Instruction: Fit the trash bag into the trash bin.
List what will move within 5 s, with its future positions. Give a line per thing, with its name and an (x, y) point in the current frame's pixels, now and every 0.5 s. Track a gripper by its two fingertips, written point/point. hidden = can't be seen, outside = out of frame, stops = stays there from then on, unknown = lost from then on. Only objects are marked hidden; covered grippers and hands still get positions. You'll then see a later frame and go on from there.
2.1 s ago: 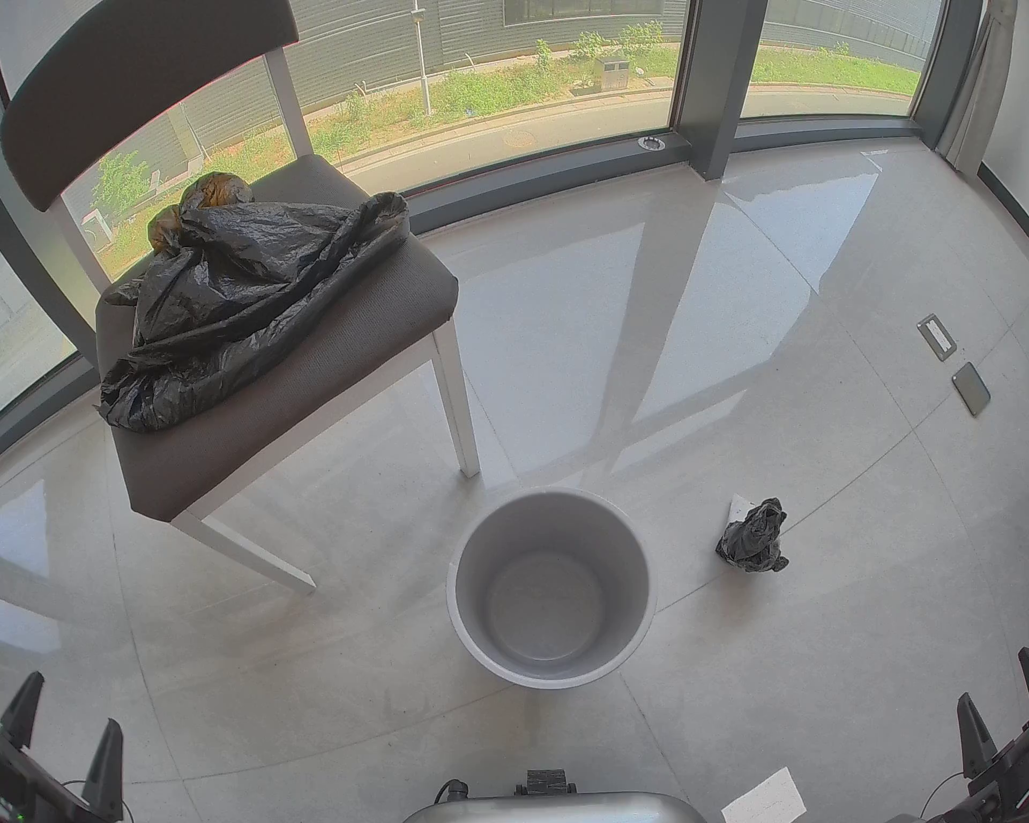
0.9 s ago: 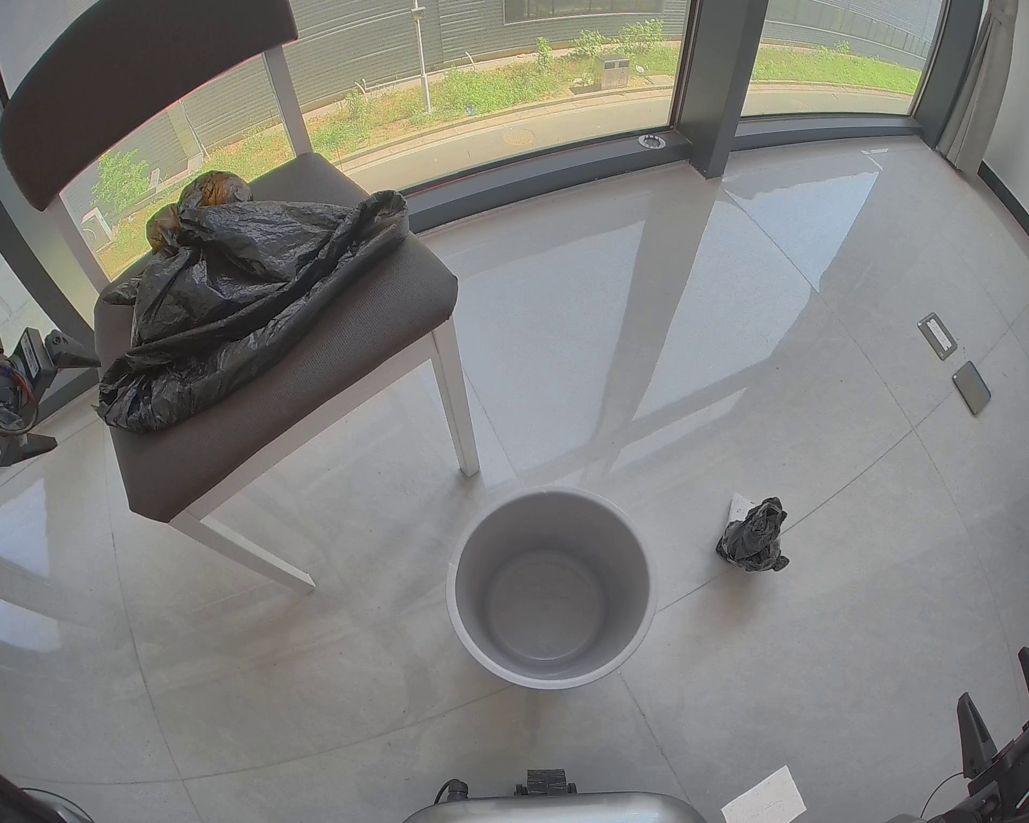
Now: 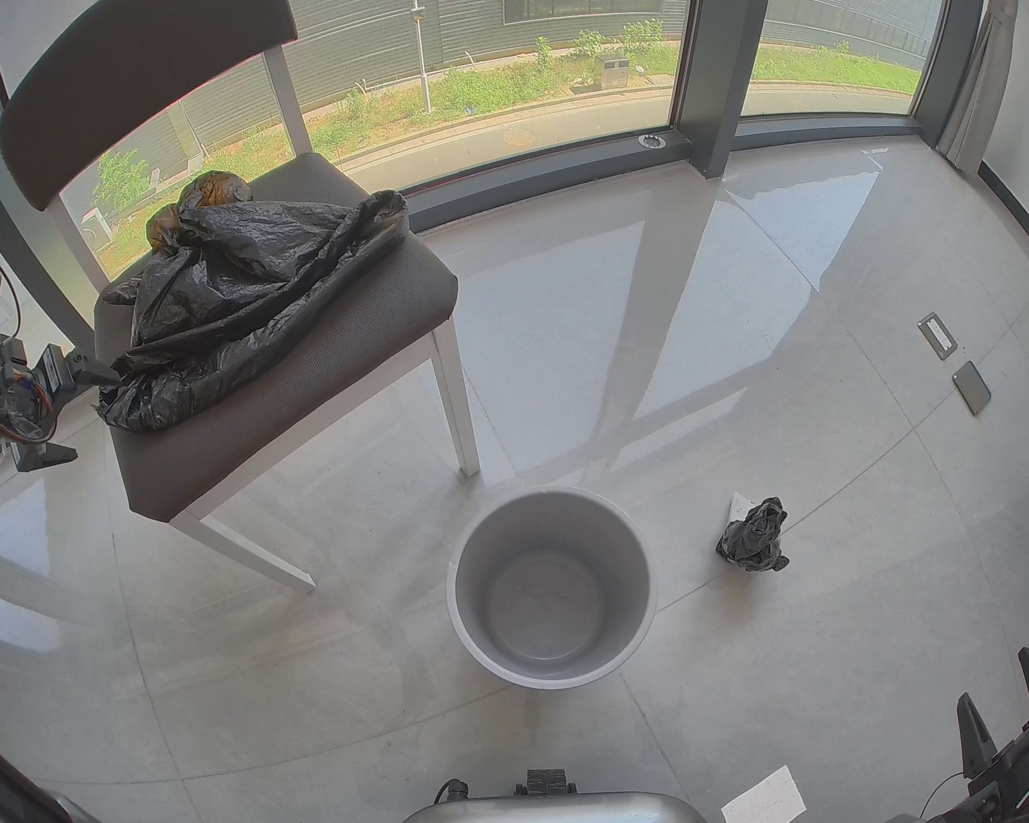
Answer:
black trash bag: (240, 296) (240, 296) (240, 296) (236, 297) (254, 285) (274, 343) (301, 431) (372, 402) (489, 297) (554, 252) (574, 262)
robot's left gripper: (75, 453)/(118, 388) (86, 442)/(130, 381) (99, 444)/(144, 383) (127, 415)/(129, 412) (134, 380)/(137, 377) (166, 401)/(170, 401) (184, 401)/(187, 403) (292, 243)/(298, 241) (489, 113)/(497, 110) (563, 68)/(570, 65) (582, 82)/(590, 80)
robot's right gripper: (966, 694)/(1021, 653) (966, 694)/(1021, 653) (966, 694)/(1021, 653) (966, 694)/(1021, 653) (966, 695)/(1020, 653) (962, 699)/(1018, 654) (971, 694)/(1023, 646) (966, 636)/(1002, 580) (819, 547)/(870, 495) (667, 528)/(732, 476) (606, 486)/(674, 445)

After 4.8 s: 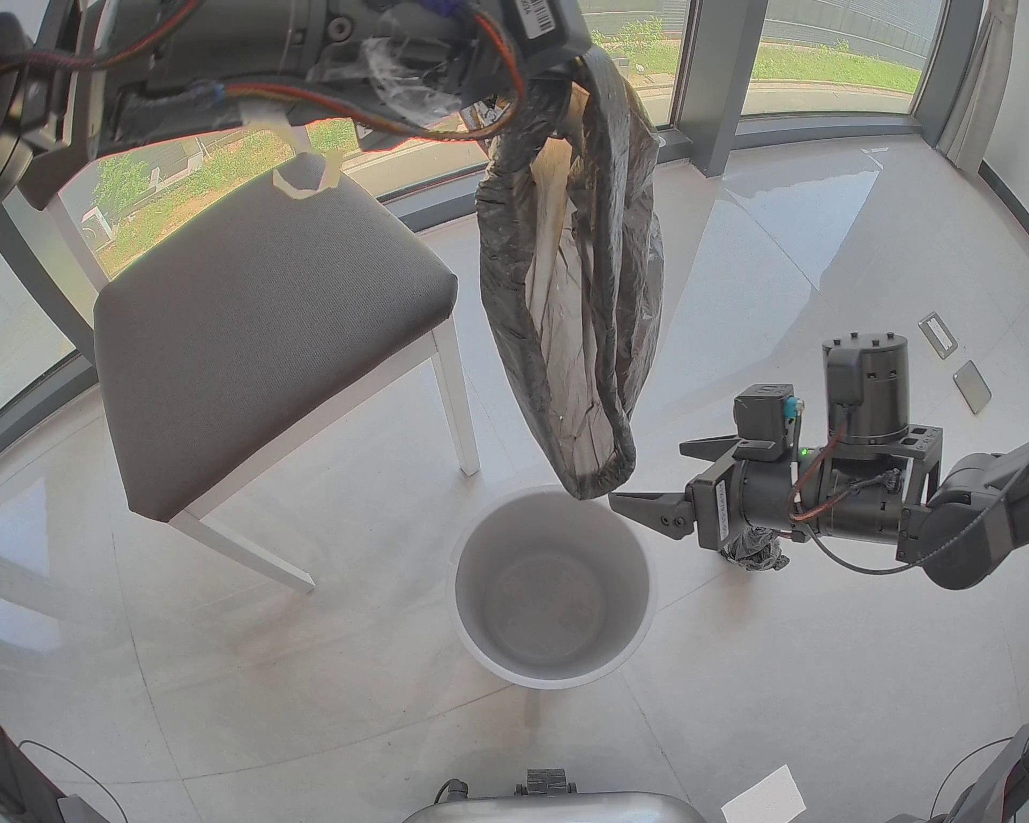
black trash bag: (571, 257) (580, 268) (589, 279) (574, 233) (548, 207) (542, 209) (547, 214) (549, 214) (558, 219) (572, 285) (579, 407)
robot's left gripper: (574, 77)/(581, 74) (613, 99)/(621, 97) (632, 136)/(640, 134) (576, 21)/(583, 17) outside (545, 4)/outside outside outside outside (561, 75)/(569, 71) (504, 477)/(511, 478)
robot's right gripper: (614, 499)/(682, 453) (606, 479)/(674, 441) (588, 500)/(656, 459) (580, 512)/(648, 472) (582, 443)/(653, 414) (579, 424)/(653, 395) (549, 428)/(625, 400) (530, 431)/(607, 402) (567, 425)/(589, 417) (598, 456)/(601, 455) (664, 601)/(667, 599)

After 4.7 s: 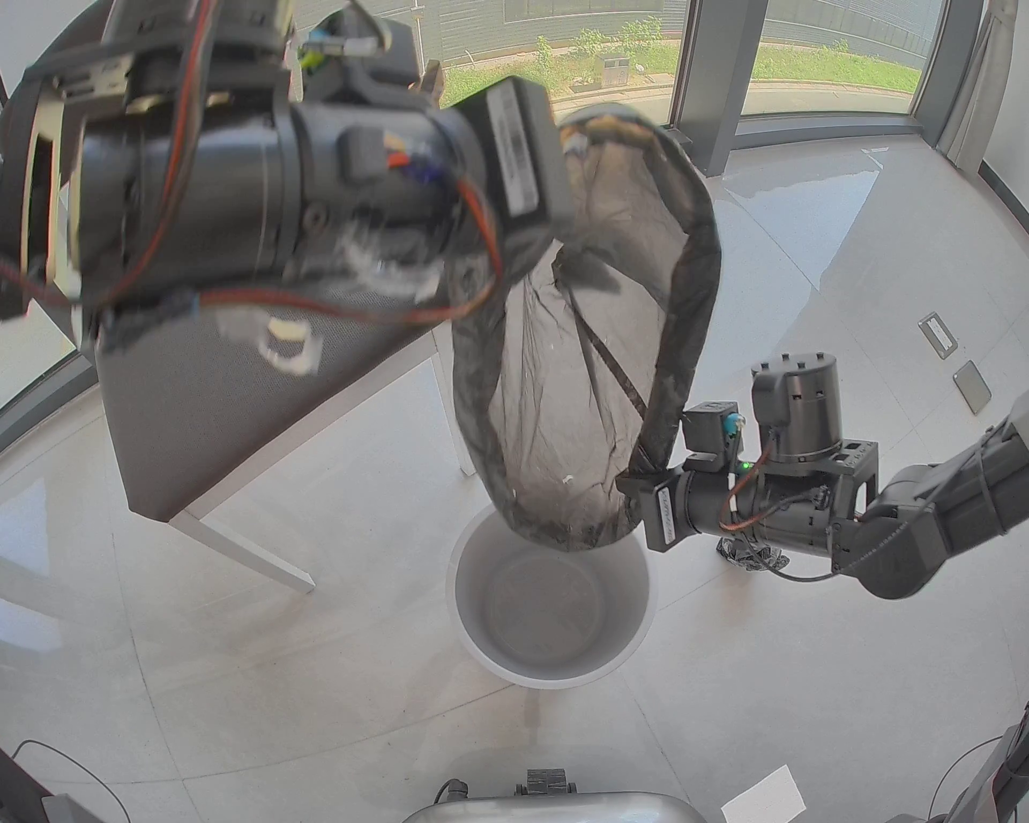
black trash bag: (579, 326) (579, 460) (579, 594) (597, 640) (627, 628) (658, 615) (622, 592) (570, 568) (563, 548) (564, 560) (560, 570)
robot's left gripper: (559, 215)/(566, 213) (472, 563)/(479, 565) (449, 640)/(457, 642) (517, 627)/(524, 628) (521, 572)/(526, 572) (564, 580)/(569, 580) (505, 596)/(510, 595) (413, 594)/(417, 593) (449, 547)/(453, 546) (446, 572)/(450, 572) (454, 555)/(459, 555)
robot's right gripper: (619, 484)/(622, 482) (691, 690)/(693, 687) (686, 746)/(689, 743) (700, 742)/(702, 739) (722, 703)/(725, 701) (750, 667)/(753, 665) (738, 619)/(741, 617) (683, 548)/(686, 547) (666, 521)/(669, 520) (660, 551)/(663, 550) (669, 535)/(713, 520)

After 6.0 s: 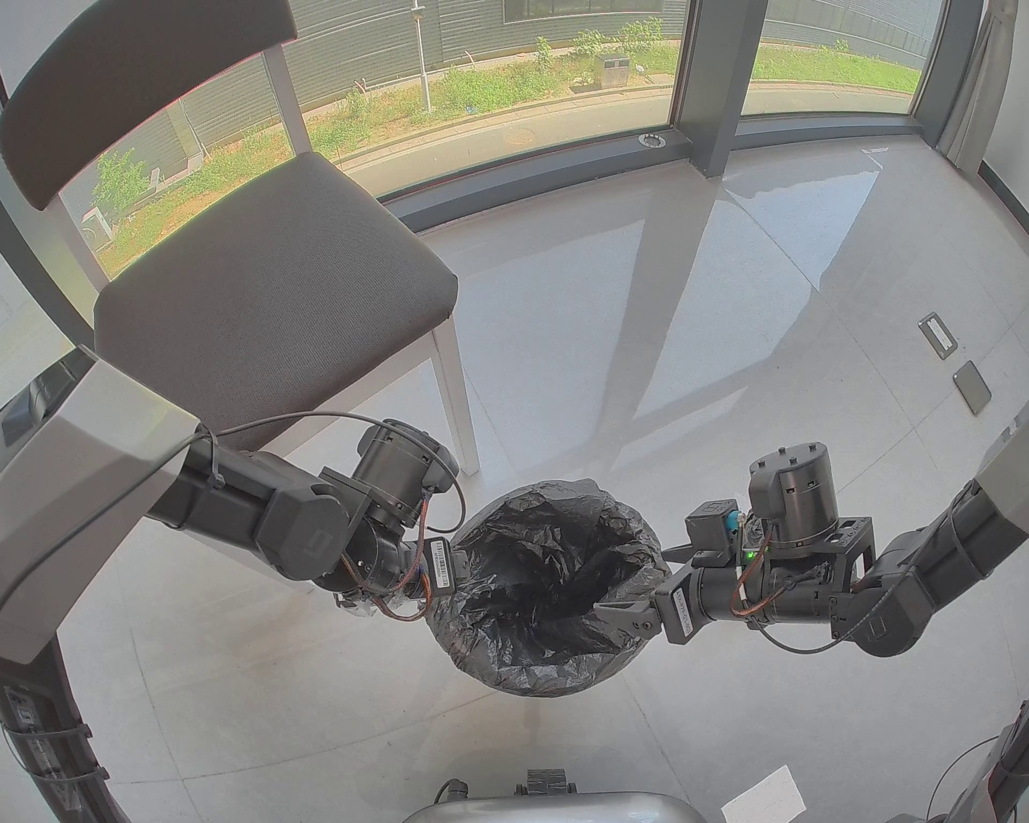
crumpled black and white plastic wad: (752, 535) (752, 535) (752, 535) (752, 536) (752, 538) (752, 540) (751, 546) (746, 558) (742, 570) (680, 583) (603, 596)
robot's left gripper: (376, 592)/(464, 581) (384, 587)/(479, 578) (405, 555)/(513, 550) (407, 532)/(519, 541) (400, 529)/(512, 536) (401, 528)/(513, 535) (405, 530)/(516, 535) (411, 538)/(521, 546) (431, 550)/(541, 561) (425, 513)/(538, 523) (395, 461)/(508, 464)
robot's right gripper: (601, 607)/(665, 559) (579, 622)/(643, 568) (711, 544)/(768, 506) (755, 535)/(807, 509) (743, 527)/(793, 506) (748, 524)/(762, 518) (760, 516)/(762, 515) (789, 445)/(792, 444) (752, 518)/(754, 513) (641, 555)/(644, 551) (551, 557)/(554, 554)

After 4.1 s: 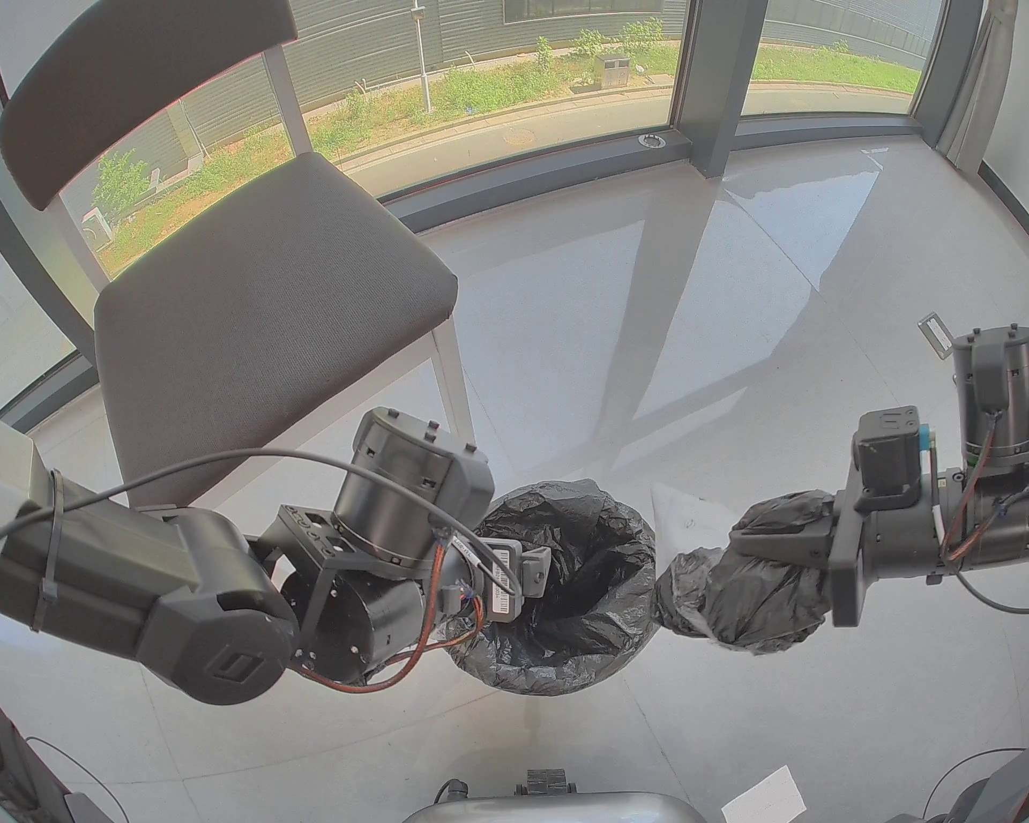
crumpled black and white plastic wad: (741, 572) (664, 586) (587, 599) (550, 601) (546, 611) stops
robot's left gripper: (434, 549)/(544, 560) (417, 503)/(532, 510) (389, 457)/(501, 459) (366, 453)/(476, 452) (327, 457)/(434, 454) (326, 454)/(433, 450) (337, 438)/(444, 450) (158, 406)/(247, 424) outside outside outside
robot's right gripper: (735, 540)/(737, 536) (619, 548)/(622, 544) (545, 567)/(547, 563) (528, 579)/(530, 576) (500, 593)/(539, 557) (502, 545)/(566, 500) (665, 481)/(741, 435) (972, 492)/outside outside stops

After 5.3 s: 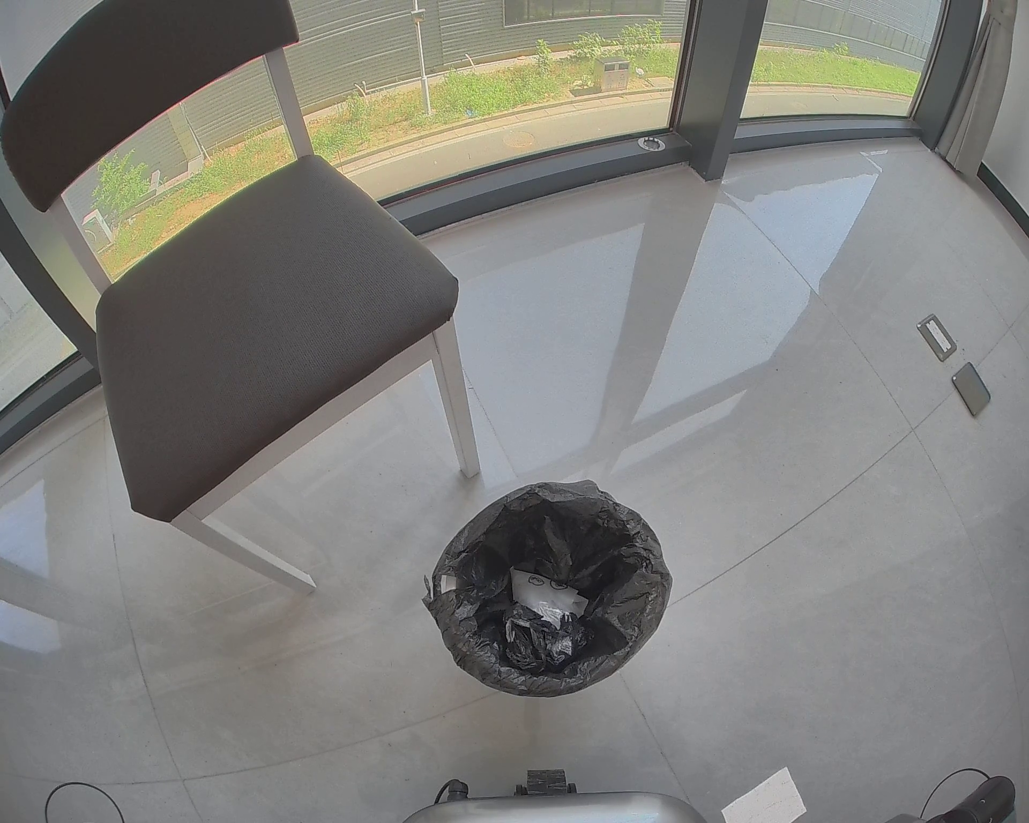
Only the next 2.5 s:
robot's left gripper: outside outside outside (33, 682)/(103, 720) (61, 695)/(137, 737) (49, 689)/(122, 725)
robot's right gripper: outside (970, 692)/(1025, 650) stops

